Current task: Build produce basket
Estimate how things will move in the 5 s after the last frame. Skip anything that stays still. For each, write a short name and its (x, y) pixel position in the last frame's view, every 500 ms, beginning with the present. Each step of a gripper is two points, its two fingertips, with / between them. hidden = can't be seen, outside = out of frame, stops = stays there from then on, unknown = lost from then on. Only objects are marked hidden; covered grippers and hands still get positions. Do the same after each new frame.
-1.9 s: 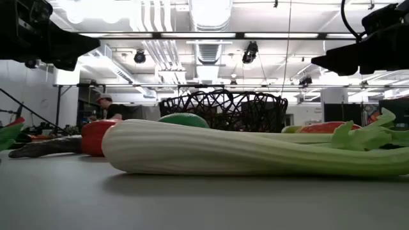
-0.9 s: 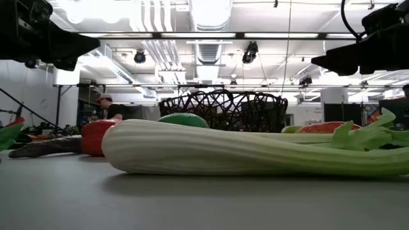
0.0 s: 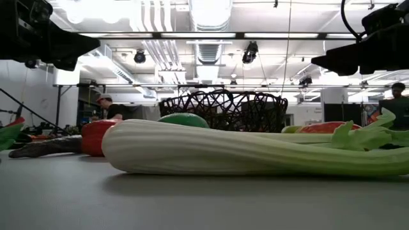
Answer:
robot's left gripper: (97, 48)/(97, 48) (97, 48)/(97, 48) (97, 48)/(97, 48) (90, 2)/(90, 2) outside outside stops
robot's right gripper: (324, 66)/(310, 72) (324, 66)/(310, 72) (324, 66)/(310, 72) (321, 36)/(308, 57) (323, 15)/(309, 40) (315, 26)/(308, 48) (318, 3)/(306, 34) (310, 27)/(311, 56) (313, 34)/(321, 62) (320, 60)/(330, 79) (323, 92)/(329, 95)

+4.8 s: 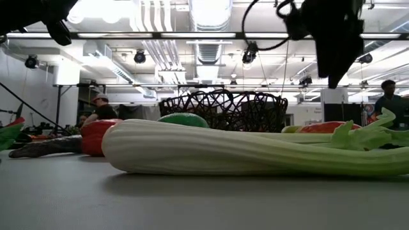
red-orange mango: (328, 136) (328, 136) (327, 136) (324, 119) (322, 75) (278, 25) (234, 7) (209, 24) (206, 76) (213, 113) (215, 126)
robot's right gripper: (323, 77)/(331, 85) (330, 114)/(333, 113) (336, 138)/(339, 135) (340, 136)/(342, 134) (366, 82)/(354, 92) outside/(270, 19) (231, 4)/(236, 19) (209, 21)/(215, 32) (210, 81)/(212, 81) (220, 118)/(221, 114) (221, 130)/(221, 126)

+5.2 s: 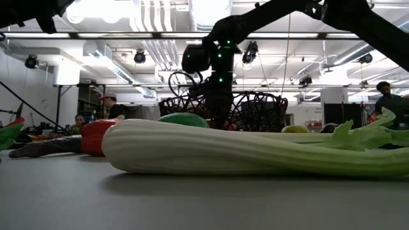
red bell pepper: (105, 138) (105, 138) (105, 138) (105, 138) (105, 138) (105, 138) (105, 138) (105, 138) (105, 138) (104, 138) (123, 100)
robot's left gripper: outside outside outside outside outside (133, 22)/(133, 22) (102, 66)/(99, 63) (102, 105)/(84, 111) (113, 118)/(97, 123) (110, 131)/(95, 135) (116, 107)/(107, 108)
robot's right gripper: (220, 130)/(221, 126) (219, 129)/(223, 124) (219, 89)/(225, 88) (217, 31)/(220, 42) (252, 19)/(246, 37) (269, 12)/(260, 31) (270, 13)/(260, 31) (269, 13)/(260, 32) (270, 15)/(261, 34) stops

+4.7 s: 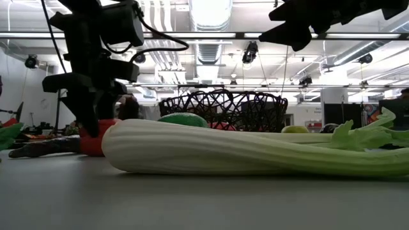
red bell pepper: (104, 138) (136, 74) (168, 11) (200, 6) (214, 8) (214, 10) (214, 11) (214, 12) (215, 15) (222, 34) (236, 80)
robot's left gripper: (109, 130)/(98, 133) (127, 74)/(119, 70) (164, 15)/(161, 5) (193, 12)/(195, 7) (202, 12)/(207, 8) (202, 14)/(207, 11) (201, 15)/(207, 12) (201, 15)/(207, 12) (199, 18)/(207, 12) (194, 18)/(202, 15) (182, 2)/outside
robot's right gripper: (271, 17)/(261, 37) (265, 16)/(257, 36) outside/(228, 9) outside outside outside outside outside outside (218, 3)/(218, 3) (235, 72)/(235, 72)

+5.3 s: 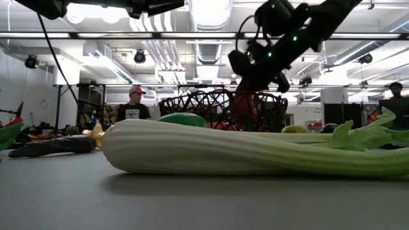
red bell pepper: (245, 109) (245, 123) (252, 127) stops
dark purple carrot: (54, 146) (54, 146) (54, 146) (54, 146) (54, 146) (54, 146) (56, 147) (60, 147) (80, 120) (100, 92) (121, 66)
robot's left gripper: (181, 1)/outside (181, 2)/outside (180, 5)/outside (171, 48)/(176, 32) (85, 100)/(103, 100) (55, 128)/(76, 135) (62, 145)/(80, 148) (72, 145)/(77, 146) (91, 130)/(96, 130) (121, 84)/(125, 83) (125, 67)/(129, 65)
robot's right gripper: (238, 94)/(238, 94) (236, 109)/(238, 110) (231, 110)/(238, 111) (234, 88)/(240, 89) (246, 63)/(249, 64) (248, 66)/(250, 66) (248, 67)/(250, 68) (248, 67)/(250, 67) (247, 66)/(249, 67) (237, 59)/(242, 61) (233, 55)/(241, 60)

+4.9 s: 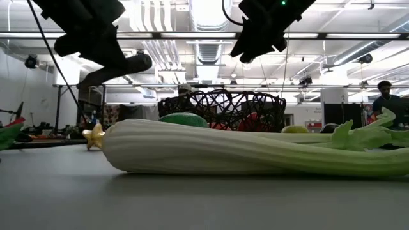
dark purple carrot: (116, 70) (141, 47) (146, 25) (153, 21) (166, 16) (180, 10) (190, 10) (196, 15) (203, 22) (223, 35) (236, 67)
robot's left gripper: (122, 68)/(126, 67) (147, 43)/(149, 41) (151, 19)/(152, 16) (158, 11)/(160, 7) outside outside (199, 5)/(201, 1) (199, 7)/(203, 1) (196, 10)/outside (185, 17)/(194, 10) (183, 18)/(192, 10)
robot's right gripper: (233, 55)/(241, 60) (227, 48)/(232, 57) (225, 46)/(228, 55) (223, 41)/(225, 50) outside/(209, 1) outside outside outside outside (214, 15)/(216, 20) (227, 76)/(232, 78)

